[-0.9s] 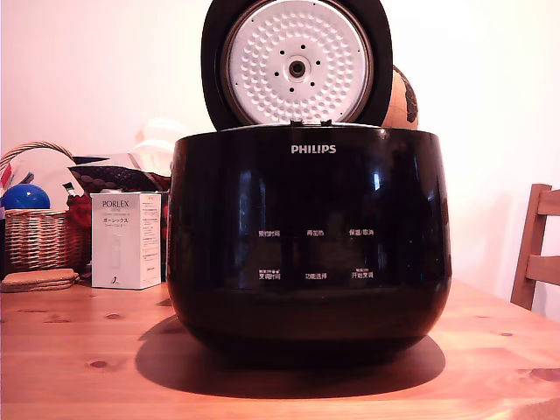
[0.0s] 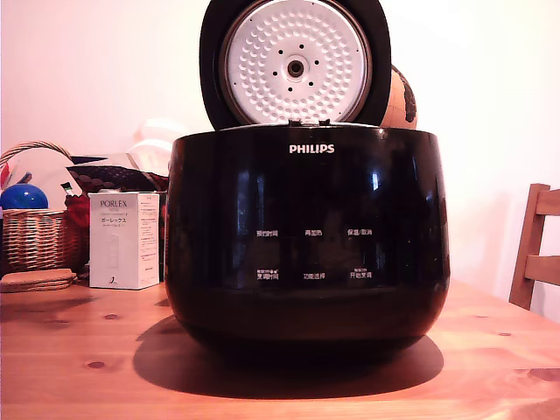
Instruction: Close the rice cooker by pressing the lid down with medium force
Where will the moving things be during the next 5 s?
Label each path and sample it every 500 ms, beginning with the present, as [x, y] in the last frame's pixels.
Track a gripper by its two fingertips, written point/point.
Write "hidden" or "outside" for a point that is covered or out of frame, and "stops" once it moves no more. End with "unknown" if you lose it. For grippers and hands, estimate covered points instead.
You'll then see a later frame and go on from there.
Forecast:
black rice cooker lid: [296, 60] [296, 58] [296, 57] [296, 56] [298, 57] [299, 57] [301, 59] [304, 63] [307, 68] [308, 70] [309, 84]
black robot gripper: outside outside outside [297, 58]/[291, 63] [299, 51]/[291, 57] [301, 45]/[291, 50] [301, 39]/[290, 45] [298, 39]/[286, 45] [296, 42]/[283, 47] [287, 50]/[274, 54] [277, 63]/[263, 67]

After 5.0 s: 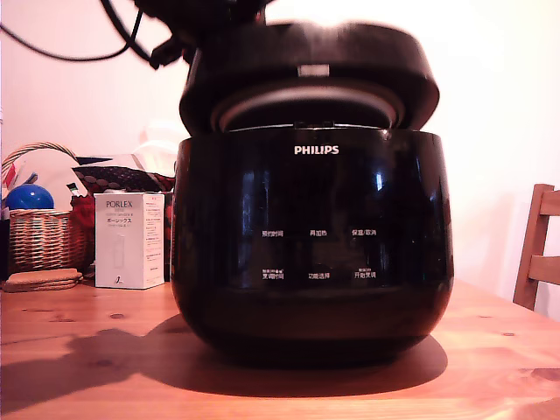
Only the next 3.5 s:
black rice cooker lid: [309, 84] [310, 100] [310, 101] stops
black robot gripper: [277, 63]/[263, 67] [270, 82]/[257, 86] [302, 82]/[289, 86] [305, 84]/[292, 87] [310, 83]/[297, 86] [307, 77]/[294, 80] [305, 79]/[292, 83] [288, 78]/[275, 81]

